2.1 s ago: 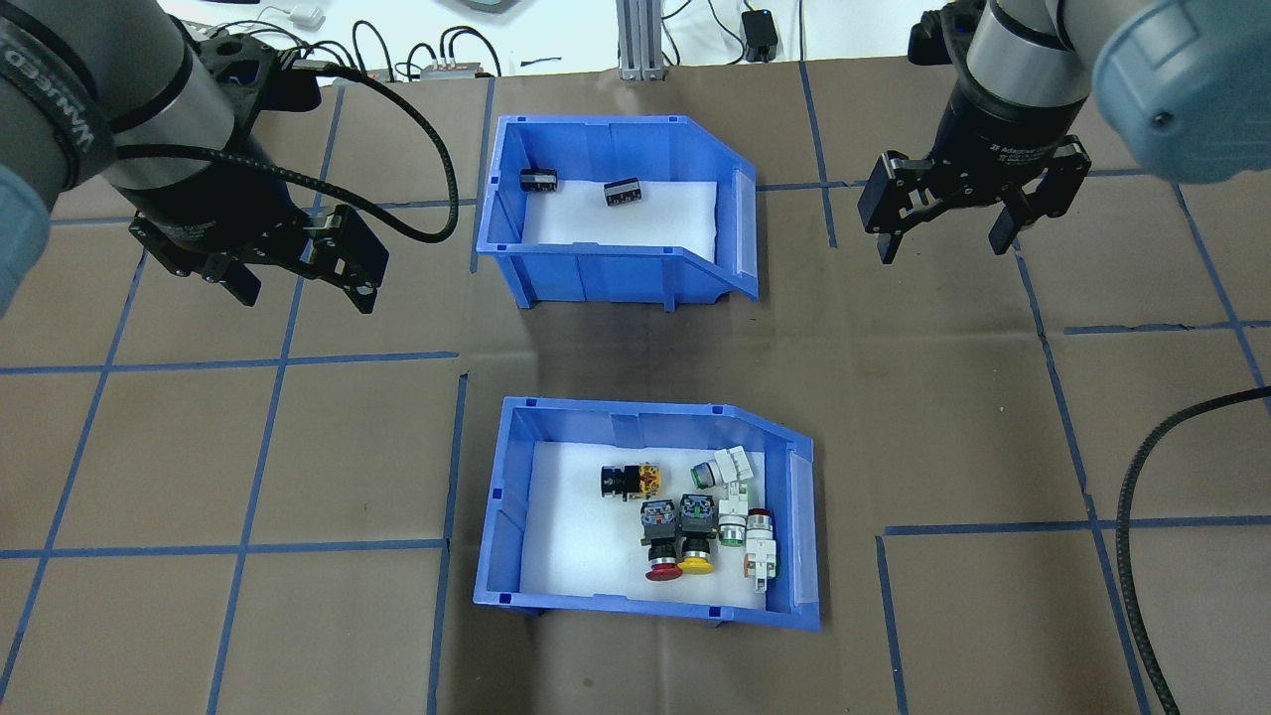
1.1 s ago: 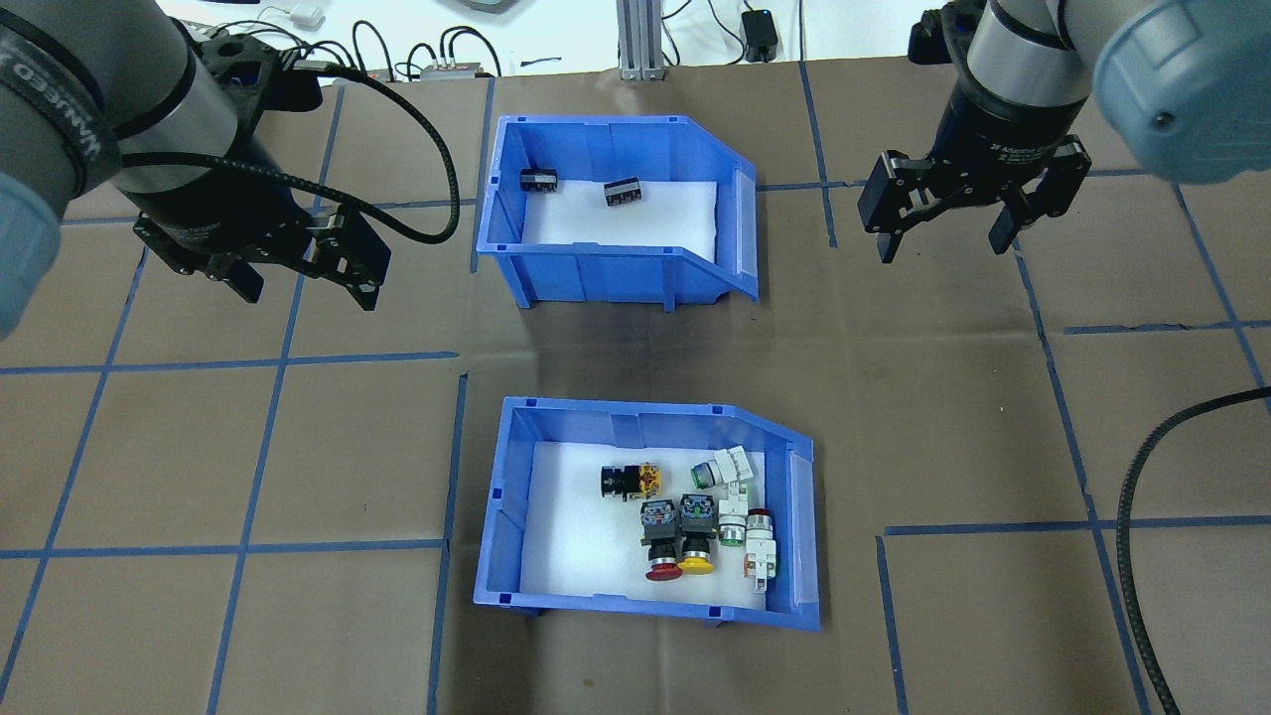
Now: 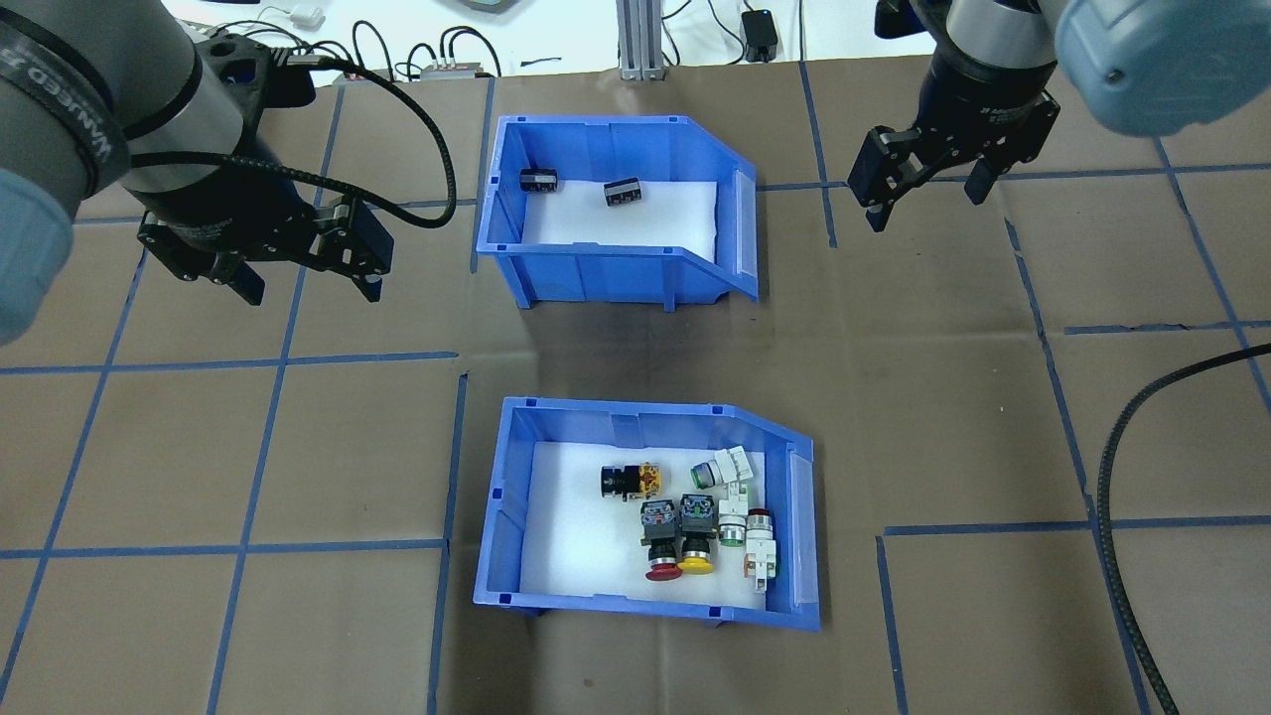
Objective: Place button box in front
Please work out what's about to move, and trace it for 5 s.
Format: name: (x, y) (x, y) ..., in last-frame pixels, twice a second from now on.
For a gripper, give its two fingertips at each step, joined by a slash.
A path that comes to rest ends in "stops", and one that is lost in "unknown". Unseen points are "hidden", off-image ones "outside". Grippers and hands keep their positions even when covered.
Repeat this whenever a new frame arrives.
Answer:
blue bin of black capacitors: (618, 210) (618, 210) (618, 210) (618, 210) (618, 210) (618, 210) (618, 210) (618, 210) (630, 200) (693, 158) (841, 96)
robot's left gripper: (263, 293)/(371, 291) (273, 327)/(379, 282) (357, 441)/(435, 358) (443, 534)/(492, 439) (519, 584)/(559, 489) (537, 629)/(574, 531) (559, 646)/(585, 547) (567, 653)/(589, 556) (598, 644)/(619, 555) (610, 631)/(624, 571) (630, 610)/(630, 610)
robot's right gripper: (877, 224)/(970, 199) (810, 176)/(880, 133) (704, 138)/(741, 77) (626, 174)/(644, 110) (576, 244)/(584, 184) (571, 292)/(577, 234) (579, 295)/(583, 255) (581, 271)/(581, 268) (591, 249)/(591, 248) (670, 185)/(670, 184) (817, 135)/(817, 134)

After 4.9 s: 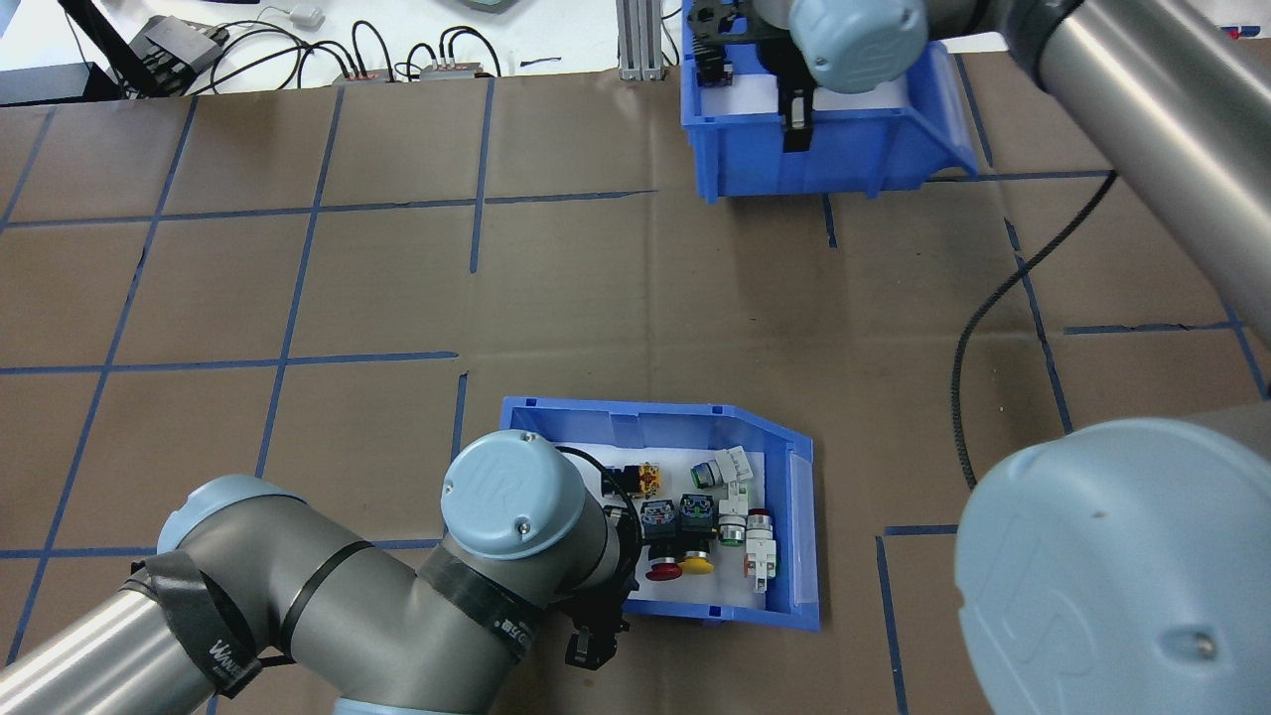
blue bin of push buttons: (647, 510) (649, 497) (597, 427) (545, 289) (584, 202) (640, 160) (686, 162) (685, 170) (675, 189) stops
blue bin of black capacitors: (824, 93) (948, 118) (1024, 167) (1032, 285) (1024, 316) (1018, 344) (1002, 386) (925, 426) (870, 463) (837, 467) (787, 467)
robot's left gripper: (625, 608)/(625, 608) (638, 596)/(638, 596) (569, 507)/(569, 507) (522, 373)/(522, 373) (566, 253)/(566, 253) (632, 211)/(632, 211) (678, 216)/(678, 212) (682, 231)/(684, 218) (665, 250)/(674, 188) (632, 214)/(642, 147) (487, 188)/(543, 127)
robot's right gripper: (795, 137)/(795, 136) (940, 158)/(940, 157) (1044, 236)/(1044, 235) (1046, 362)/(1045, 361) (1046, 379)/(1046, 378) (1041, 415)/(1041, 413) (1021, 458)/(1020, 456) (937, 501)/(936, 499) (865, 547)/(865, 545) (820, 554)/(820, 552) (751, 553)/(751, 551)

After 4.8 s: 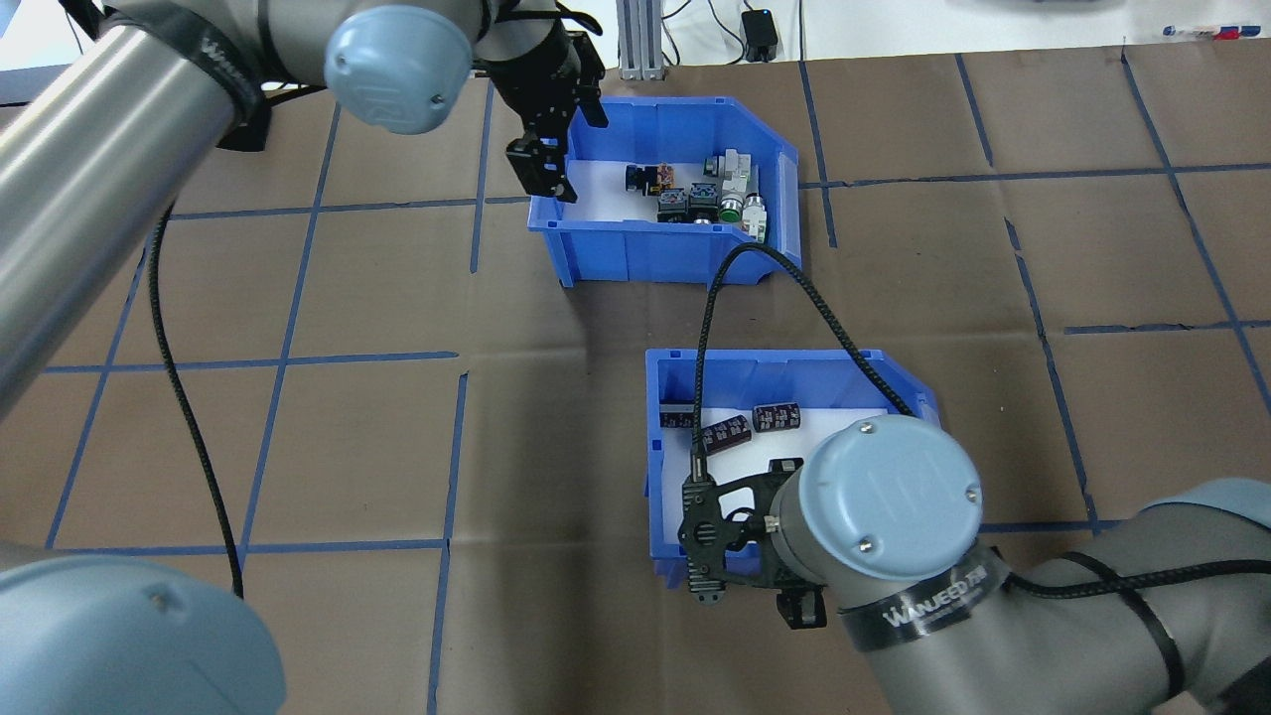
blue bin of black capacitors: (798, 467) (769, 467) (742, 468) (724, 464) stops
robot's left gripper: (566, 197)/(596, 128) (373, 166)/(460, 132) (311, 193)/(411, 200) (309, 277)/(410, 289) (335, 331)/(431, 340) (315, 311)/(412, 319) (289, 299)/(387, 308) stops
robot's right gripper: (779, 552)/(779, 550) (728, 555)/(727, 553) (709, 563)/(709, 561) (693, 584)/(687, 518) (688, 595)/(683, 502) (695, 577)/(694, 482) (753, 502)/(767, 403) (849, 324)/(904, 240) (883, 222)/(980, 188) (887, 223)/(992, 216) (889, 232)/(997, 231)

